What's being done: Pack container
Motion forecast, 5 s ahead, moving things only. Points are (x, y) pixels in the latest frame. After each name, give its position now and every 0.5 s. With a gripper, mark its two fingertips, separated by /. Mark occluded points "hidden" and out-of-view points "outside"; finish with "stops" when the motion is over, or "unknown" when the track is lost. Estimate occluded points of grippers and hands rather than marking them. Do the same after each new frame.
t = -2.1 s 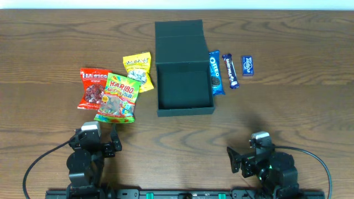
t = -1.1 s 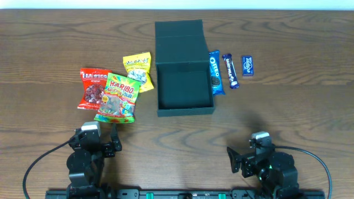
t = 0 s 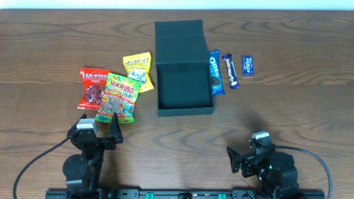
green Haribo candy bag: (118, 98) (118, 98) (118, 98) (118, 98) (119, 98) (120, 98) (121, 96) (131, 85) (145, 90) (140, 96) (138, 98)
left gripper: (84, 114)/(115, 113) (80, 86)/(113, 85) (83, 71)/(116, 70) (96, 80)/(125, 79) (106, 91)/(133, 91) (114, 94)/(130, 94) (118, 94)/(129, 94) (124, 84)/(133, 86) (143, 83)/(150, 87) (132, 86)/(153, 91) (125, 93)/(151, 98)

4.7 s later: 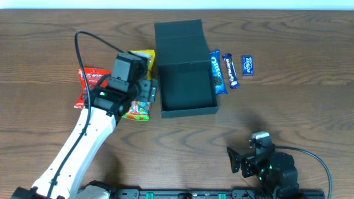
green Haribo candy bag: (138, 98) (138, 98) (138, 98) (137, 94) (146, 84) (170, 76) (191, 90) (191, 92) stops
left gripper: (127, 87)/(154, 92) (123, 97)/(148, 102) (126, 98)/(149, 103) (134, 98)/(143, 100) (142, 90)/(150, 93) (167, 83)/(173, 87) (192, 88)/(197, 93) (189, 92)/(194, 99) (189, 88)/(195, 95) (189, 96)/(195, 102) (191, 99)/(196, 104)

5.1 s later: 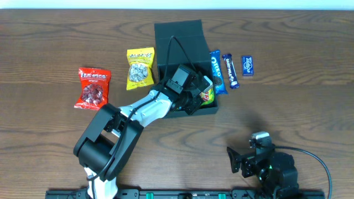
left gripper: (191, 99)/(196, 104) (190, 93)/(195, 98) (184, 92)/(190, 97) (182, 102)/(188, 105) (183, 101)/(189, 105) (190, 103)/(196, 106) (192, 108)/(197, 110) (191, 105)/(197, 108) (183, 102)/(189, 104) (170, 100)/(175, 102) (162, 103)/(168, 105)

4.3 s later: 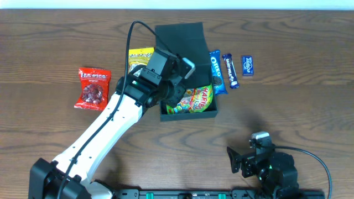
left gripper: (173, 99)/(178, 101) (165, 102)/(171, 104) (157, 104)/(164, 106) (155, 105)/(161, 107) (153, 102)/(159, 104) (152, 99)/(158, 100) stops
right gripper: (228, 147)/(253, 140) (228, 147)/(253, 140) (228, 147)/(253, 140) (228, 141)/(254, 136) (226, 130)/(251, 127) (223, 119)/(247, 116) (220, 106)/(242, 103) (217, 91)/(238, 88) (214, 83)/(233, 80) (212, 85)/(228, 81) (213, 86)/(226, 83)

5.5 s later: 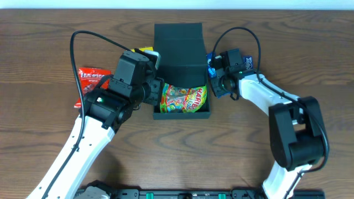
blue Oreo pack: (216, 75) (218, 34) (191, 53) (174, 76) (176, 78) stops
left gripper: (152, 98)/(158, 99) (145, 99)/(152, 102) (142, 107)/(148, 109) (142, 109)/(148, 111) (142, 109)/(148, 111) (139, 108)/(145, 109) (122, 94)/(136, 94) (105, 80)/(126, 79) (92, 70)/(118, 69) (93, 76)/(113, 75) (95, 82)/(108, 81)
right gripper: (215, 86)/(225, 83) (220, 60)/(228, 57) (204, 72)/(210, 66) (187, 81)/(187, 72) (188, 85)/(189, 70) (191, 77)/(199, 63) (200, 74)/(211, 64) (209, 71)/(224, 64) (217, 68)/(234, 64) (219, 65)/(237, 63) (222, 63)/(240, 61)

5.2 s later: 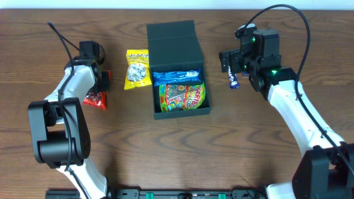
red Hacks candy bag: (96, 88) (95, 83) (130, 73) (166, 62) (169, 76) (172, 89) (173, 90) (174, 90) (173, 90) stops
left gripper: (95, 84)/(106, 83) (96, 77)/(104, 76) (129, 70)/(137, 70) (165, 62)/(173, 64) (168, 74)/(176, 77) (171, 86)/(179, 90) (170, 85)/(181, 89) (166, 78)/(183, 84) (166, 80)/(183, 85) (169, 89)/(182, 92) (170, 85)/(183, 88)
right gripper: (223, 62)/(241, 60) (228, 58)/(246, 57) (238, 56)/(255, 56) (248, 54)/(264, 54) (248, 54)/(264, 55) stops

